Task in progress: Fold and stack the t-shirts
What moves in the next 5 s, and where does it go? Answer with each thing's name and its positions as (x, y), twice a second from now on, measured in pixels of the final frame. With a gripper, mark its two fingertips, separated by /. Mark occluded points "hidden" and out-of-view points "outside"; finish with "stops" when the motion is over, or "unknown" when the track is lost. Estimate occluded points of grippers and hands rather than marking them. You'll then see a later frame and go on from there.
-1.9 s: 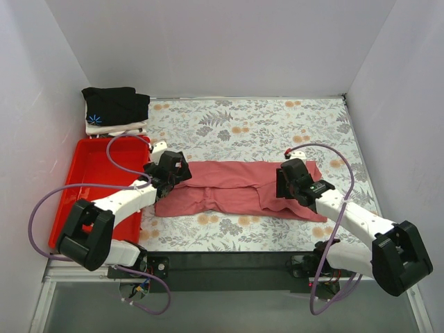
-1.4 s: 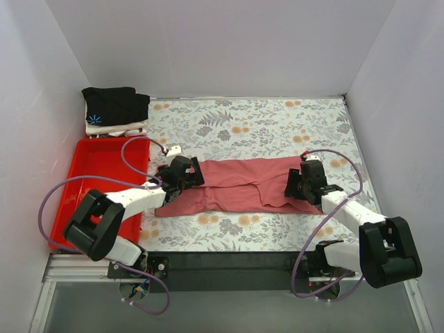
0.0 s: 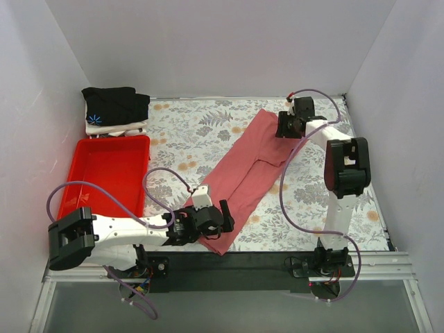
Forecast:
robot's left gripper: (209, 223)/(233, 220) (204, 216)/(230, 216) (211, 221)/(236, 225) (244, 228)/(267, 235) (250, 228)/(273, 234) (242, 209)/(267, 218) (210, 218)/(233, 223) (207, 234)/(229, 235) (213, 233)/(230, 234) (215, 236)/(225, 236) (217, 239)/(220, 239)
robot's right gripper: (276, 135)/(286, 135) (269, 148)/(279, 147) (267, 159)/(277, 159) (259, 143)/(268, 142) (254, 136)/(263, 135) (257, 128)/(268, 127) (263, 193)/(276, 190) (264, 227)/(278, 225) (266, 240)/(280, 238) (267, 239)/(277, 238) (270, 240)/(272, 239)

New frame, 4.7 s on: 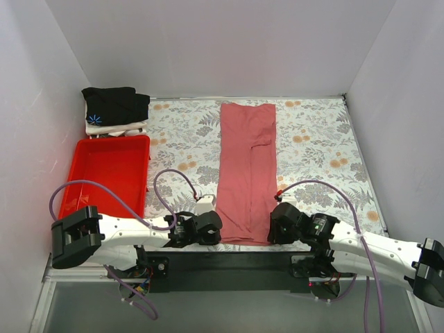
salmon-red t-shirt: (248, 176) (247, 178) (248, 184) (249, 178) (250, 167) (250, 162) (250, 157) stops
robot's left gripper: (216, 238)/(221, 238) (217, 242)/(219, 242) (215, 253)/(217, 254) (223, 221)/(226, 221) (224, 193)/(227, 193) (224, 168)/(226, 168) (224, 160)/(226, 161) (215, 148)/(233, 148) (214, 167)/(232, 166) (229, 179)/(248, 180) (225, 183)/(244, 185)
robot's right gripper: (268, 239)/(274, 238) (268, 244)/(269, 243) (270, 257)/(271, 256) (270, 225)/(272, 224) (274, 192)/(276, 192) (273, 171)/(274, 171) (273, 166)/(275, 165) (268, 152)/(284, 149) (256, 161)/(271, 157) (248, 161)/(262, 158) (257, 148)/(272, 146)

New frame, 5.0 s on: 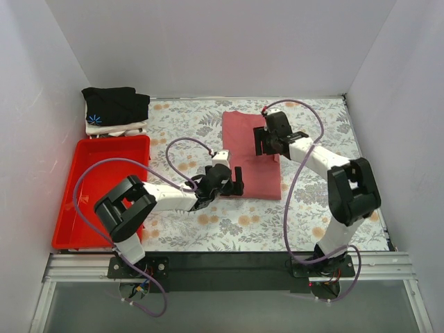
salmon-red t-shirt: (250, 155) (250, 155) (250, 155) (250, 155) (250, 156) (251, 162) (253, 179) (253, 200) (253, 217) (253, 207) (253, 200)
robot's left gripper: (224, 183)/(243, 184) (210, 189)/(230, 189) (208, 193)/(227, 193) (212, 189)/(227, 188) (220, 194)/(225, 194) (221, 199)/(223, 199) (217, 215)/(219, 216) (218, 238)/(220, 239) (218, 253)/(219, 253) (227, 218)/(228, 219) (236, 193)/(238, 194)
robot's right gripper: (258, 150)/(273, 148) (266, 183)/(282, 181) (265, 194)/(280, 193) (264, 191)/(279, 190) (269, 192)/(275, 192) (271, 199)/(272, 198) (269, 220)/(271, 219) (271, 244)/(273, 243) (267, 263)/(268, 262) (262, 239)/(263, 238) (271, 220)/(272, 220)

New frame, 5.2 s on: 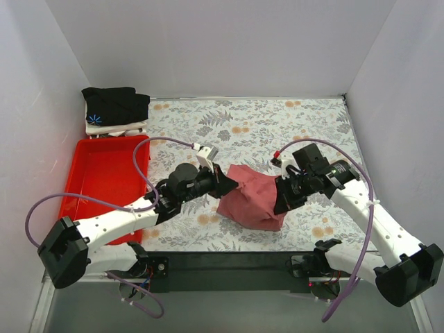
salmon-red t-shirt: (253, 198) (255, 196) (257, 194) (256, 191) (252, 185) (251, 184) (250, 183) (250, 181) (251, 181) (250, 180) (242, 176)
robot's left gripper: (236, 182)/(238, 183) (239, 173)/(241, 174) (241, 167)/(243, 167) (236, 162)/(238, 162) (234, 159)/(236, 159) (217, 147)/(231, 146) (212, 170)/(228, 169) (212, 179)/(227, 176) (222, 179)/(235, 176) (237, 181)/(250, 179) (243, 183)/(246, 183)
robot's right gripper: (274, 212)/(275, 211) (281, 199)/(283, 199) (284, 188)/(287, 188) (286, 172)/(308, 173) (275, 180)/(292, 180) (256, 180)/(272, 178) (254, 180)/(270, 178) stops

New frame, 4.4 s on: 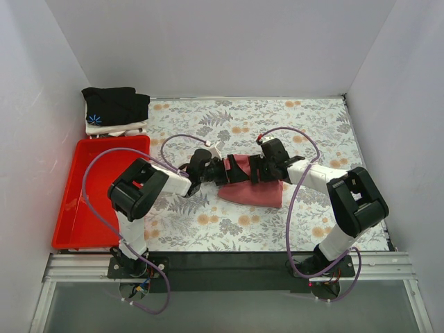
salmon-red t-shirt: (251, 181) (243, 176) (236, 172) (215, 148) (180, 113) (148, 96) (125, 96) (118, 105) stops
robot's left gripper: (236, 181)/(249, 179) (243, 183)/(246, 183) (235, 181)/(239, 181) (203, 148)/(207, 148) (177, 109)/(181, 109) (133, 87)/(138, 87) (110, 93)/(115, 92) (99, 111)/(112, 107) (78, 103)/(100, 95) (97, 114)/(122, 102) (135, 144)/(156, 135)
robot's right gripper: (252, 179)/(268, 176) (252, 180)/(268, 176) (251, 182)/(271, 178) (258, 156)/(279, 152) (257, 153)/(277, 149) (254, 155)/(273, 151) (253, 155)/(271, 151) (252, 154)/(271, 150) (252, 153)/(270, 149) (253, 146)/(273, 141) (260, 144)/(282, 139)

